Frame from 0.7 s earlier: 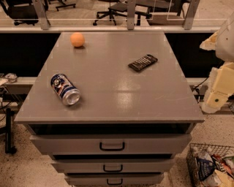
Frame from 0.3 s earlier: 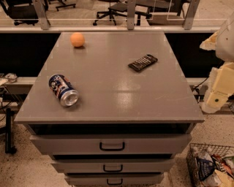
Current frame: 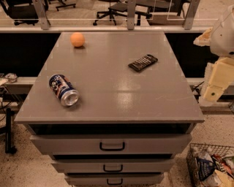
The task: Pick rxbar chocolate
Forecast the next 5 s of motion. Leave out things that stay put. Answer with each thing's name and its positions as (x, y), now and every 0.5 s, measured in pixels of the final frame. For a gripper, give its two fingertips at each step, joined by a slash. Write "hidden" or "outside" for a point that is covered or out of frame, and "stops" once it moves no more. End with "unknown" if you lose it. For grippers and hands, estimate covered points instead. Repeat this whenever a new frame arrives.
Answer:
black rxbar chocolate bar: (143, 63) (143, 63) (143, 63) (143, 63) (143, 63) (143, 63) (143, 63) (142, 64) (140, 63) (141, 60) (150, 58)
robot gripper: (194, 42)/(204, 105) (178, 36)/(195, 87) (161, 33)/(182, 75) (147, 32)/(170, 69) (139, 31)/(162, 65) (140, 39)/(162, 68) (140, 46)/(162, 71) (146, 55)/(158, 69) (148, 58)/(154, 64) (151, 55)/(154, 58) (159, 48)/(161, 50)

